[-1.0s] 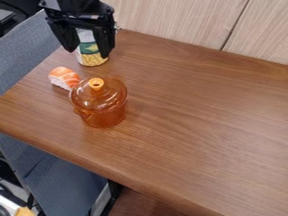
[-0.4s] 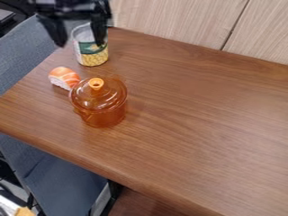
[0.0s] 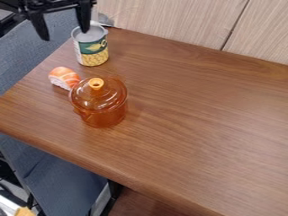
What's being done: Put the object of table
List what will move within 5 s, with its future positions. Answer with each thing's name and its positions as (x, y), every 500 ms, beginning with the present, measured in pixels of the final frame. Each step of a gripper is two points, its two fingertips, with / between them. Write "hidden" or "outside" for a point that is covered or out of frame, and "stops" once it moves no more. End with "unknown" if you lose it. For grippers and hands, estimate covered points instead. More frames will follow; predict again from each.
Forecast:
salmon sushi toy: (64, 78) (64, 78) (64, 78) (64, 80) (64, 80) (63, 53) (76, 48) (112, 74) (147, 101) (149, 122) (148, 131)
black robot gripper: (46, 40)/(85, 32) (45, 60)/(76, 49) (47, 79)/(72, 67) (51, 86)/(72, 75) (54, 88)/(71, 78) (52, 63)/(71, 53) (65, 58)/(87, 49) (100, 80)/(124, 78) (134, 102)/(162, 106) (137, 122)/(163, 130) (135, 130)/(162, 139)

